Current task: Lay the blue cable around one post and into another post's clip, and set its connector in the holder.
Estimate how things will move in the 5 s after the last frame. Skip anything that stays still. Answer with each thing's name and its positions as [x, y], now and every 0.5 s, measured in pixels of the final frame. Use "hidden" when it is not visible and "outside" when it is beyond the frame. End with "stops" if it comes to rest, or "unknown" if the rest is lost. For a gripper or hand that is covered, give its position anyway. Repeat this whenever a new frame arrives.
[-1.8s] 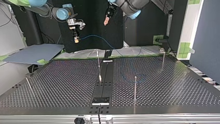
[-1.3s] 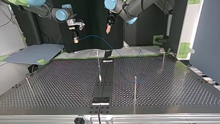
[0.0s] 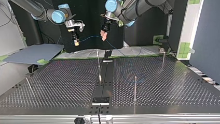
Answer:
robot's left gripper: [104, 35] [101, 35] [101, 35] [99, 36] [101, 36] [104, 38] [103, 37] [100, 37] [100, 37] [101, 38] [102, 40]
robot's right gripper: [77, 43] [78, 43] [79, 43] [79, 43] [79, 44] [76, 44] [76, 44] [78, 44] [82, 44] [82, 44] [80, 46]

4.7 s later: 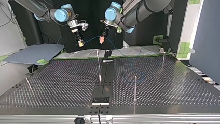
robot's left gripper: [102, 39] [101, 40] [101, 42] [101, 44] [103, 48] [106, 51] [107, 52] [108, 53] [108, 53] stops
robot's right gripper: [82, 44] [80, 46] [79, 47] [76, 49] [75, 52] [75, 52] [74, 51] [76, 50] [75, 52] [74, 52] [73, 53]

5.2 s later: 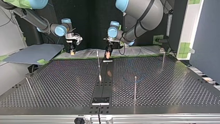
blue cable: [127, 61] [126, 61] [125, 62] [124, 62] [123, 62] [123, 62] stops
robot's left gripper: [108, 55] [108, 57] [107, 59] [108, 59] [108, 55] [107, 51] [109, 52] [107, 51] [105, 48] [104, 49] [101, 48]
robot's right gripper: [73, 52] [71, 55] [69, 56] stops

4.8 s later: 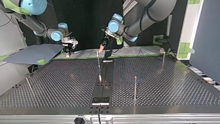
robot's left gripper: [102, 48] [101, 48] [101, 48] [101, 48] [103, 45] [110, 42] [121, 43] [127, 53] [139, 60] [143, 60] [147, 59]

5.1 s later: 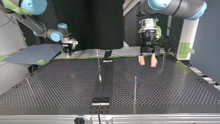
blue cable: [122, 61] [122, 61] [122, 61] [122, 61] [122, 61] [122, 62] [122, 62] [121, 62] [119, 62] [116, 63] [113, 64]
robot's left gripper: [147, 60] [143, 63] [146, 70] [144, 72] [142, 78] [148, 88] [150, 87] [149, 87] [145, 85] stops
robot's right gripper: [69, 55] [69, 55] [69, 55] [69, 55] [69, 55] [69, 55] [69, 55] [64, 57] [60, 56] [53, 62] [42, 66]

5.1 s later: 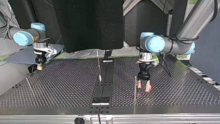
blue cable: [113, 64] [112, 64] [110, 64] [109, 64] [108, 64] stops
robot's right gripper: [41, 66] [38, 66] [34, 66] [30, 67] [25, 69] [25, 69] [27, 70] [27, 71] [26, 71] [28, 72] [29, 71]

